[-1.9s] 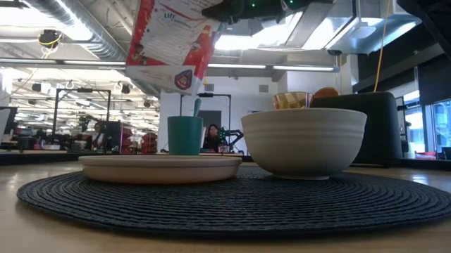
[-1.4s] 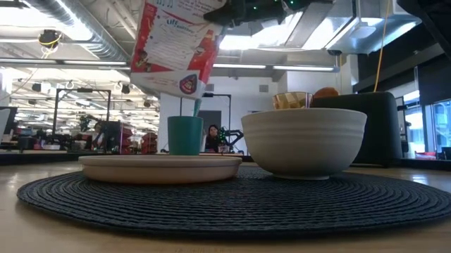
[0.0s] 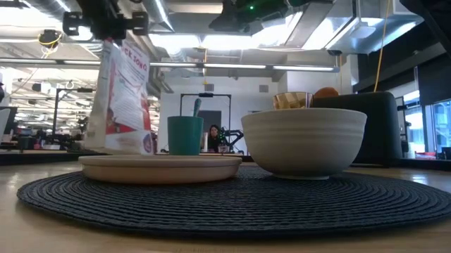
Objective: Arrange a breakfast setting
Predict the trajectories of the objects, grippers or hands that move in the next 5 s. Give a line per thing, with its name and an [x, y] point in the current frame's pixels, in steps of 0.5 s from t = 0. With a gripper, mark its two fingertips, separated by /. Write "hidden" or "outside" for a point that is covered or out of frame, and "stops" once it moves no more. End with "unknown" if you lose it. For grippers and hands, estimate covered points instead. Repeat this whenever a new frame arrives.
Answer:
Life cinnamon cereal box: [122, 96] [118, 102] [117, 104] [118, 103] [117, 101] [114, 100] [94, 108] [73, 141] [72, 145] stops
robot's left gripper: [122, 41]/[122, 41] [120, 44]/[120, 45] [121, 59]/[129, 59] [114, 46]/[127, 45] [119, 35]/[132, 34] [115, 32]/[129, 30] [115, 25]/[128, 24] [114, 25]/[127, 24] [102, 54]/[116, 50] [58, 103]/[78, 101] [55, 128]/[75, 125]
robot's right gripper: [209, 27]/[214, 30] [209, 27]/[213, 30] [208, 25]/[212, 28] [207, 23]/[211, 27] [207, 23]/[211, 27] [207, 23]/[210, 27] [207, 22]/[210, 27] [206, 22]/[210, 27] [206, 21]/[210, 28] [210, 34]/[214, 41] [216, 46]/[219, 52]

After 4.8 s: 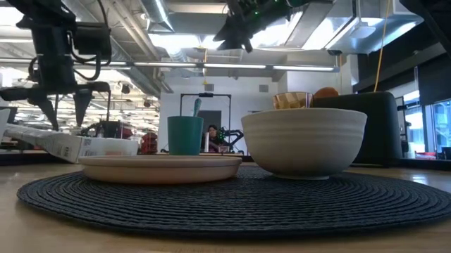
Life cinnamon cereal box: [72, 145] [72, 145] [72, 146] [72, 148] [99, 123] [116, 100] [157, 68] [169, 62] [178, 60] [186, 59] [201, 59]
robot's left gripper: [57, 129]/[77, 126] [49, 129]/[69, 126] [37, 138]/[57, 137] [49, 144]/[50, 144] [84, 95]/[84, 95] [108, 67]/[108, 67] [137, 41]/[137, 41] [151, 23]/[151, 23] [153, 20]/[153, 20] [148, 19]/[150, 20] [131, 7]/[137, 9]
robot's right gripper: [213, 42]/[217, 49] [217, 47]/[220, 53] [218, 48]/[220, 54] [220, 51]/[222, 56] [220, 47]/[223, 52] [217, 34]/[220, 41] [221, 11]/[224, 27] [223, 1]/[225, 13] [215, 6]/[217, 15] [205, 14]/[205, 14] [207, 20]/[207, 20]

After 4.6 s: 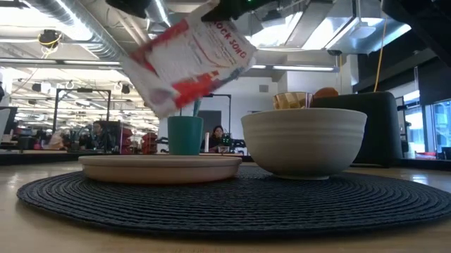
Life cinnamon cereal box: [188, 59] [204, 60] [209, 25] hidden hidden hidden hidden hidden hidden hidden [238, 8]
robot's left gripper: [143, 15]/[146, 17] [134, 7]/[140, 8] outside outside outside outside outside outside outside outside outside
robot's right gripper: [204, 19]/[204, 19] [206, 17]/[206, 17] outside outside outside outside outside outside outside outside outside

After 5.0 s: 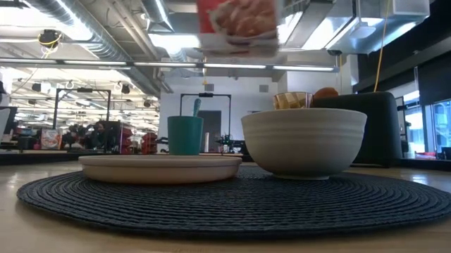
Life cinnamon cereal box: [238, 8] [180, 63] [137, 97] [127, 98] [126, 99] [125, 99] [126, 99] [130, 100] [151, 118] [162, 131] [162, 133]
teal cup: [185, 141] [185, 141] [185, 141] [185, 141] [185, 141] [185, 141] [185, 141] [185, 141] [214, 140] [247, 141] [255, 142]
green utensil: [192, 129] [192, 129] [192, 129] [192, 129] [192, 129] [192, 129] [192, 129] [192, 129] [224, 125] [255, 123] [262, 124]
robot's left gripper: outside [172, 44]/[172, 44] [131, 75]/[131, 75] [119, 78]/[119, 78] [115, 88]/[116, 88] [110, 72]/[119, 71] [107, 38]/[120, 34] [107, 16]/[118, 10] [115, 21]/[120, 11] [115, 29]/[118, 18] [115, 44]/[118, 33]
robot's right gripper: outside outside outside outside outside outside outside outside outside [235, 23]/[239, 31] [236, 55]/[230, 60]

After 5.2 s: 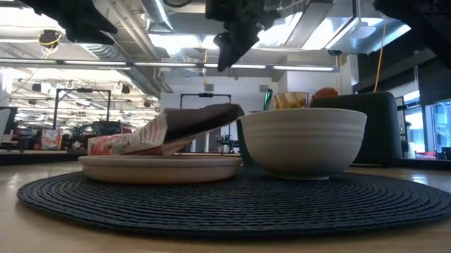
Life cinnamon cereal box: [162, 133] [162, 133] [153, 117] [154, 102] [164, 96] [172, 92] [149, 95] [115, 95] [112, 97] stops
robot's left gripper: [114, 44]/[118, 34] [115, 43]/[117, 35] [115, 42]/[117, 35] [119, 38]/[116, 28] [130, 52]/[126, 35] [146, 53]/[146, 40] [142, 56]/[142, 56] [111, 61]/[111, 61] [107, 62]/[108, 62] [102, 60]/[102, 60] [101, 61]/[103, 60]
robot's right gripper: [229, 67]/[222, 71] [225, 110]/[216, 107] [203, 94]/[203, 93] [196, 37]/[196, 37] [194, 43]/[194, 43] [193, 42]/[193, 42] [197, 45]/[199, 44] stops

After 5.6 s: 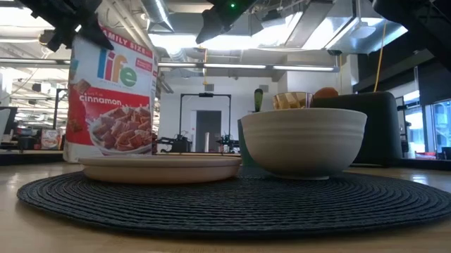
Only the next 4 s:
robot's left gripper: [106, 56]/[113, 50] [112, 38]/[120, 31] [111, 31]/[120, 22] [107, 44]/[117, 38] [94, 52]/[106, 50] [86, 58]/[98, 58] [94, 53]/[107, 52] [99, 25]/[111, 22] [99, 20]/[111, 15]
robot's right gripper: [197, 43]/[201, 42] [197, 43]/[201, 42] [196, 42]/[200, 41] [187, 35]/[191, 37] [188, 36]/[191, 38] [190, 39]/[193, 42] stops

